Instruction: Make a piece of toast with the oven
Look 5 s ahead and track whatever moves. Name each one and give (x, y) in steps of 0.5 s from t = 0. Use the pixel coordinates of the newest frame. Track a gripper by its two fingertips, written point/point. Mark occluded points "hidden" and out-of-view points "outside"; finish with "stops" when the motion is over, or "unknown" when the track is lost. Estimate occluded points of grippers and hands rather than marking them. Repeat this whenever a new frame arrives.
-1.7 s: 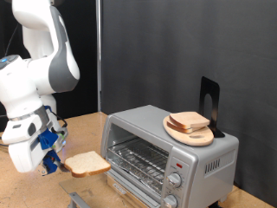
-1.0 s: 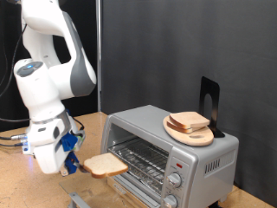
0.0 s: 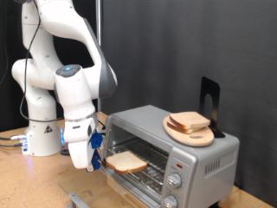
slice of white bread: (126, 162) (128, 160) (130, 157) (131, 155) (127, 157) (126, 157) (130, 155) (134, 155) (133, 155) (130, 155) (127, 156)
black spatula with blue grip block: (99, 161) (101, 158) (103, 154) (104, 152) (100, 154) (98, 154) (103, 152) (108, 150) (106, 151) (103, 149) (100, 148)
gripper: (91, 167)/(94, 158) (91, 167)/(94, 158) (96, 159)/(99, 150) (98, 157)/(99, 149) (93, 160)/(94, 152) (90, 161)/(92, 153) (97, 155)/(98, 148) (102, 155)/(102, 149) (101, 156)/(100, 150) (98, 152)/(97, 146) (97, 152)/(95, 146)

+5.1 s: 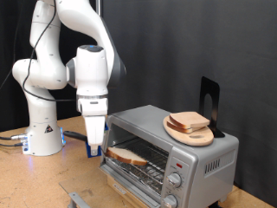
slice of white bread: (126, 156) (122, 162) (125, 162) (128, 161) (130, 160) (131, 159) (133, 157) (138, 155) (142, 154) stops
black spatula with blue grip block: (99, 148) (90, 156) (93, 156) (98, 154) (100, 151) (100, 147) (97, 142) (103, 140) (106, 140) (98, 142) (82, 144)
gripper: (94, 153)/(93, 147) (84, 161)/(83, 155) (88, 161)/(87, 155) (96, 158)/(95, 152) (96, 157)/(95, 152) (95, 151)/(94, 145) (92, 146)/(91, 140) (100, 143)/(99, 138) (104, 143)/(103, 137) (94, 145)/(93, 139) (77, 148)/(77, 141)

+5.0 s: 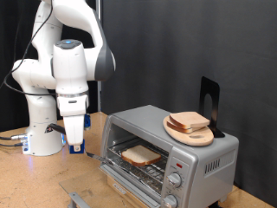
black spatula with blue grip block: (82, 144) (82, 142) (88, 141) (92, 141) (94, 141) (87, 138) (76, 129) (73, 119) (69, 100) (80, 97) (110, 91)
gripper: (77, 148)/(77, 141) (76, 146)/(76, 139) (82, 145)/(83, 137) (88, 144)/(88, 137) (91, 145)/(91, 137) (82, 142)/(82, 135) (72, 136)/(72, 128) (68, 123)/(68, 115) (65, 104)/(65, 96) (77, 102)/(77, 94) (107, 95)/(105, 89)

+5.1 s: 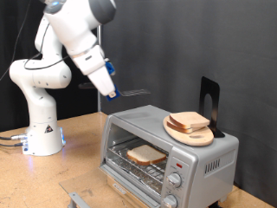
black spatula with blue grip block: (115, 91) (132, 98) (138, 105) (142, 109) stops
gripper: (112, 95)/(109, 88) (130, 100)/(127, 94) (137, 108)/(134, 102) (141, 114)/(136, 103) (144, 115)/(138, 107) (143, 113)/(137, 105) (139, 101)/(134, 93) (132, 98)/(128, 89) (107, 107)/(104, 97) (98, 106)/(105, 90) (71, 107)/(87, 88)

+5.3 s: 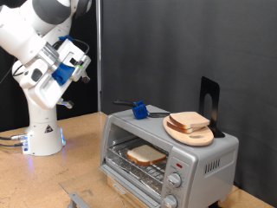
glass oven door with grey handle: (105, 196) (105, 196) (105, 196) (105, 196) (105, 196) (105, 196) (105, 196) (105, 196) (105, 196) (106, 193) (108, 183)
gripper: (73, 105)/(87, 84) (66, 114)/(83, 93) (53, 111)/(66, 86) (39, 130)/(54, 104) (34, 131)/(47, 103) (31, 163)/(47, 136) (34, 191)/(51, 166) (42, 203)/(59, 179) (58, 197)/(73, 174) (66, 182)/(78, 158) (70, 162)/(78, 137)

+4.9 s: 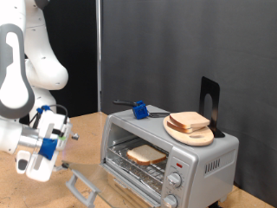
glass oven door with grey handle: (107, 185) (113, 172) (122, 165) (128, 161) (132, 159) (135, 158) stops
gripper: (68, 165)/(77, 141) (81, 147)/(89, 121) (94, 128)/(99, 103) (100, 120)/(107, 96) (97, 119)/(105, 95) (92, 117)/(98, 92) (89, 130)/(98, 104) (88, 149)/(99, 121) (81, 150)/(92, 122) (82, 158)/(93, 129) (95, 172)/(107, 143)

